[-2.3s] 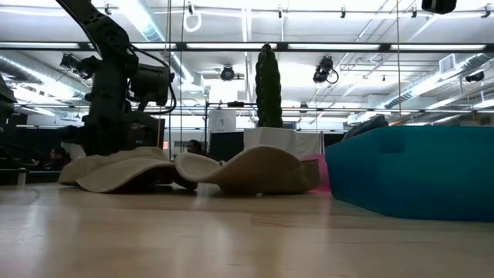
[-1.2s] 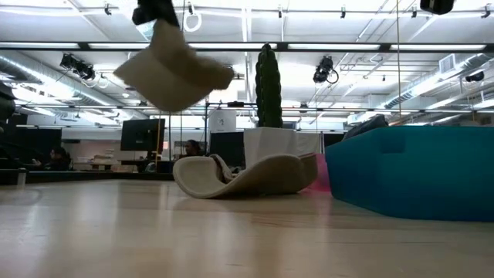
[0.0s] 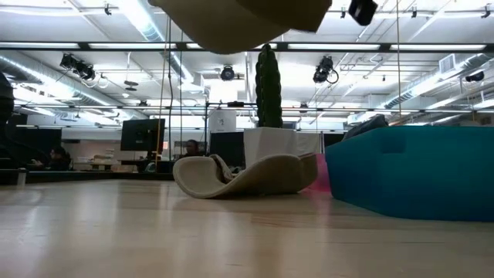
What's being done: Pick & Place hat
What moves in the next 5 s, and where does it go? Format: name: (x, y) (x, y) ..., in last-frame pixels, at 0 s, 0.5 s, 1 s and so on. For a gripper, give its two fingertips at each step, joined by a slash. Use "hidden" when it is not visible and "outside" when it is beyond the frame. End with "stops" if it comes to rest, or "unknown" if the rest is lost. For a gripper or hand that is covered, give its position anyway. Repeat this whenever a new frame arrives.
beige baseball cap: (243, 12) (253, 4) (260, 6) (268, 9) (272, 7) (276, 5) (327, 13) (380, 23) (399, 33) (415, 47) (425, 66)
robot's left gripper: outside outside outside outside outside outside outside outside outside outside (219, 0)/outside
robot's right gripper: outside outside outside outside outside outside outside outside outside outside (373, 2)/(374, 4)

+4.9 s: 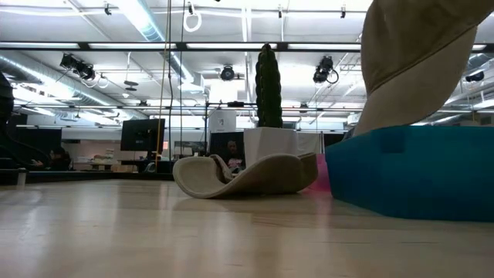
beige baseball cap: (421, 62) (433, 79) (437, 90) (440, 100) (444, 107) (449, 115) (453, 123) (455, 133) (458, 139) stops
robot's left gripper: (219, 0)/outside (219, 0)/outside (219, 0)/outside (219, 0)/outside (219, 0)/outside (219, 0)/outside outside outside outside outside (195, 22)/(202, 15)
robot's right gripper: outside/(374, 0) (375, 23)/(376, 25) (372, 49)/(373, 50) (395, 73)/(397, 74) (418, 86)/(419, 87) (444, 107)/(445, 107) (448, 116)/(448, 117) (474, 142)/(475, 142) outside (492, 97)/outside (486, 41)/outside

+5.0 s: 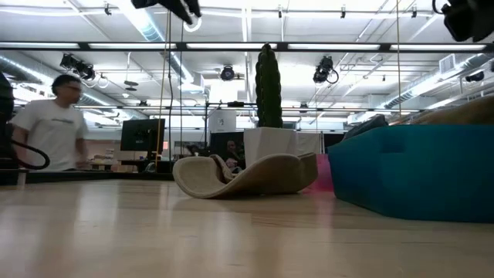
beige baseball cap: (246, 176) (246, 176) (246, 176) (246, 176) (246, 176) (248, 175) (252, 142) (257, 62) (257, 25) (258, 14) (260, 8)
robot's left gripper: (191, 25)/(199, 18) (160, 67)/(179, 58) (169, 139)/(201, 122) (182, 151)/(209, 130) (192, 166)/(221, 142) (197, 178)/(208, 170) (220, 134)/(221, 133) (226, 52)/(227, 51) (221, 8)/(221, 9) outside outside
robot's right gripper: (481, 41)/outside (426, 25)/(436, 53) (420, 23)/(424, 50) (416, 24)/(420, 50) (406, 25)/(411, 50) (402, 26)/(408, 51) (401, 24)/(407, 49) (388, 6)/(394, 33) outside outside outside

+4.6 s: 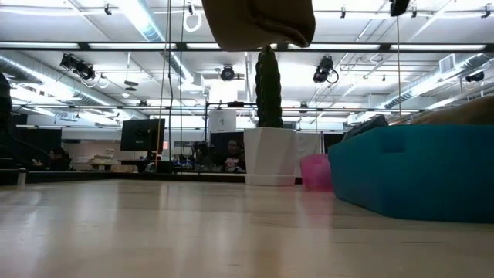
beige baseball cap: (259, 12) (261, 7) (266, 3) (268, 3) (272, 4) (312, 6) (383, 12) (422, 32) (438, 59) (441, 76) (445, 88)
robot's left gripper: outside outside outside outside outside outside outside/(199, 4) (189, 4)/(199, 9) stops
robot's right gripper: outside outside outside outside outside outside outside outside outside (386, 16)/(386, 16) (382, 41)/(382, 41)

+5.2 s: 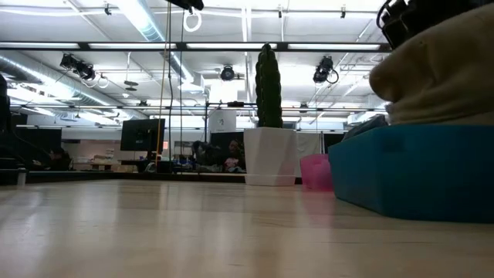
beige baseball cap: (448, 93) (453, 108) (459, 124) (457, 127) (457, 126) (460, 119) stops
robot's left gripper: (189, 8)/(201, 8) (189, 9)/(202, 8) (189, 9)/(202, 8) (191, 11)/(204, 10) (192, 13)/(205, 12) (192, 13)/(205, 12) (192, 13)/(205, 12) (192, 13)/(205, 12) (192, 14)/(206, 13) (194, 14)/(207, 12) (196, 19)/(208, 17)
robot's right gripper: (401, 66)/(401, 66) (459, 106)/(459, 106) (472, 141)/(473, 141) (478, 165)/(478, 165) (474, 152)/(478, 156) (492, 116)/outside outside outside outside outside outside

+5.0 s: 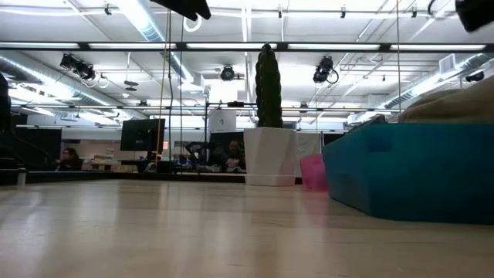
robot's left gripper: (196, 19)/(208, 17) (231, 24)/(232, 24) (275, 18)/(275, 17) (240, 2)/(241, 2) (188, 20)/(188, 20) (159, 37)/(159, 36) (147, 31)/(147, 31) (137, 27)/(137, 27) (141, 66)/(140, 66) (140, 78)/(140, 78) (140, 77)/(140, 76)
robot's right gripper: outside outside outside (490, 39)/(486, 55) (488, 40)/(486, 55) (484, 41)/(484, 56) (483, 41)/(484, 56) (482, 41)/(485, 56) (482, 41)/(485, 56) (492, 38)/(492, 53) (480, 37)/(480, 38)

